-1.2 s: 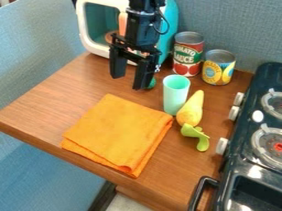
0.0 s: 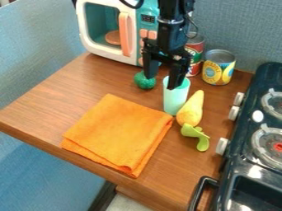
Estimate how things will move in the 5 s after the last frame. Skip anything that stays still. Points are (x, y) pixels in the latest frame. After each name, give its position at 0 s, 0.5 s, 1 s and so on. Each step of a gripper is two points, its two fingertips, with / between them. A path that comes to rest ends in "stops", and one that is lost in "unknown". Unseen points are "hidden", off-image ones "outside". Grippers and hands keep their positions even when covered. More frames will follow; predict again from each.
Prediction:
mint green plastic cup: (176, 94) (176, 94) (176, 94) (176, 95) (176, 95) (173, 92) (158, 76) (144, 61) (104, 63) (57, 69) (42, 87)
black robot gripper: (150, 78)/(173, 88) (154, 76)/(176, 86) (157, 74)/(180, 84) (155, 76)/(178, 85) (150, 80)/(173, 88) (149, 82)/(167, 87) (139, 69)/(151, 73) (128, 56)/(135, 58) (88, 58)/(95, 60) (42, 64)/(49, 65) (27, 80)/(35, 82)

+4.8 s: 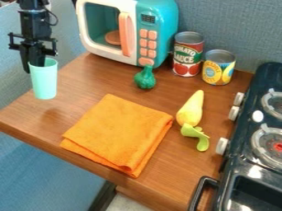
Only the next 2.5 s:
mint green plastic cup: (44, 78) (40, 96) (37, 99) (35, 101) stops
black robot gripper: (28, 72)/(37, 74) (25, 89)/(33, 91) (20, 86)/(31, 90) (10, 72)/(30, 78) (49, 57)/(70, 66) (89, 44)/(111, 57)

